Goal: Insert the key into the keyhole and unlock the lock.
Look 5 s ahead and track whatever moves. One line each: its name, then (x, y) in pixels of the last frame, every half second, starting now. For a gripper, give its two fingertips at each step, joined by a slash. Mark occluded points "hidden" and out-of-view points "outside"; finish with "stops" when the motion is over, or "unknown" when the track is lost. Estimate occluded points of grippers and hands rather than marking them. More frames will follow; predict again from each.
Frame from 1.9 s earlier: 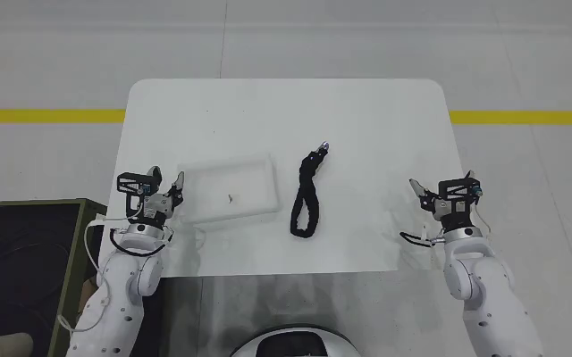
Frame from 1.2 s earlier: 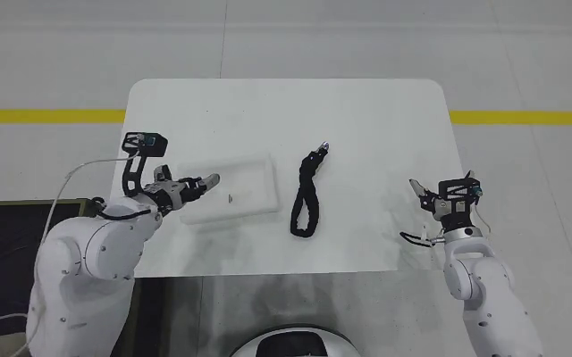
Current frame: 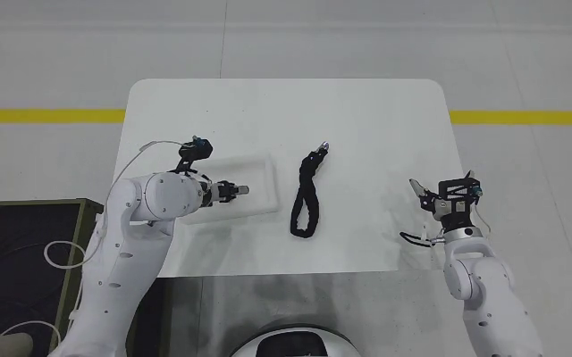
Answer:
small metal key: hidden (230, 198) (230, 198) (230, 198) (229, 198) (228, 197) (224, 195) (215, 189) (221, 180) (220, 186) (215, 194)
white foam block: (228, 190) (228, 190) (228, 190) (228, 190) (227, 189) (227, 188) (223, 186) (214, 179) (218, 170) (219, 176) (219, 187)
robot's left gripper: (206, 195)/(250, 189) (212, 196)/(241, 192) (216, 196)/(238, 192) (219, 196)/(237, 194) (220, 197)/(233, 195) (225, 198)/(230, 197) (220, 194)/(221, 194) (215, 183)/(216, 183) (219, 177)/(219, 177) (217, 184)/(217, 184) (210, 192)/(211, 192)

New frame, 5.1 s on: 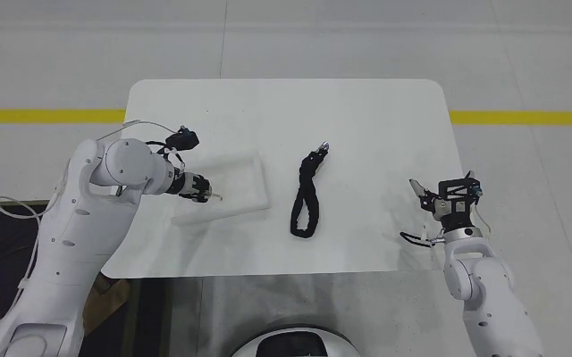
small metal key: (214, 195) (228, 179) (241, 162) (252, 149) stops
black chain lock: (307, 191) (307, 191) (307, 191) (307, 191) (307, 191) (308, 193) (308, 198) (309, 203) (311, 203) (315, 200) (316, 199)
robot's left gripper: (210, 192)/(211, 192) (229, 174)/(229, 174) (247, 148)/(247, 148) stops
robot's right gripper: (409, 181)/(468, 174) (409, 181)/(468, 174) (409, 181)/(468, 174) (409, 181)/(468, 174) (337, 188)/(384, 173) (290, 185)/(334, 178) (294, 165)/(329, 163) (309, 178)/(309, 178) (325, 177)/(345, 176) (325, 166)/(372, 167) (297, 180)/(334, 189)

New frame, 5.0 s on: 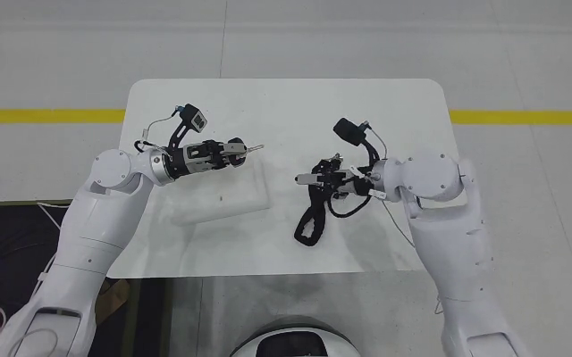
black chain lock: (316, 199) (316, 199) (316, 199) (317, 196) (315, 197) (324, 205) (330, 205) (332, 204) (332, 209) (327, 210) (314, 185)
robot's right gripper: (297, 180)/(334, 189) (289, 164)/(329, 182) (301, 169)/(324, 178) (305, 165)/(329, 174) (308, 170)/(309, 171) (319, 181)/(324, 182) (303, 172)/(348, 174) (318, 168)/(340, 170) (323, 174)/(324, 174) (314, 179)/(315, 179) (317, 163)/(317, 163)

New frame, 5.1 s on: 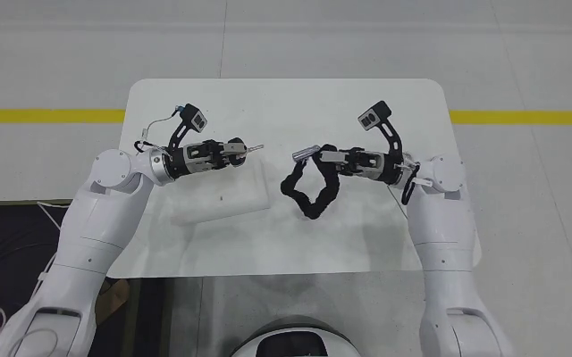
small metal key: (252, 149) (253, 149) (262, 154) (272, 158) (278, 161) (279, 162) (281, 162) (282, 162) (284, 164) (286, 170) (286, 159)
black chain lock: (311, 179) (323, 176) (320, 177) (318, 179) (316, 180) stops
robot's left gripper: (247, 148)/(247, 148) (247, 149)/(247, 149) (262, 160)/(262, 160) (270, 159)/(270, 158) (271, 160)/(271, 160) (271, 160)/(271, 160) (273, 160)/(273, 160) (275, 160)/(275, 160) (281, 170)/(281, 170) (282, 171)/(282, 172) (279, 159)/(280, 160)
robot's right gripper: (318, 158)/(318, 158) (322, 154)/(321, 155) (321, 155)/(321, 155) (316, 155)/(316, 155) (314, 157)/(314, 157) (313, 158)/(312, 158) (309, 159)/(309, 159) (308, 160)/(308, 160) (308, 160)/(308, 160) (310, 166)/(310, 166) (314, 161)/(314, 161)

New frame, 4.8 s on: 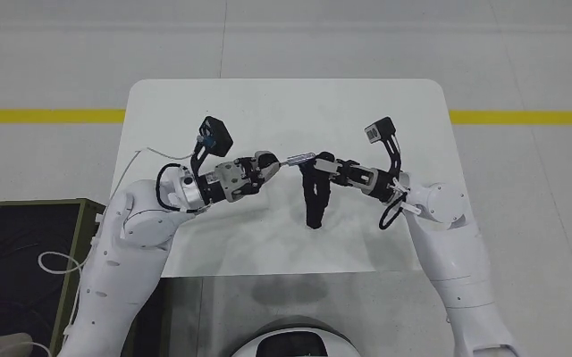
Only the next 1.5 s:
small metal key: (285, 163) (288, 153) (299, 152) (312, 155)
robot's left gripper: (279, 162)/(279, 163) (279, 156)/(279, 157) (228, 126)/(239, 136) (226, 128)/(235, 139)
robot's right gripper: (313, 164)/(313, 164) (317, 157)/(317, 157) (335, 141)/(335, 141) (339, 142)/(352, 152)

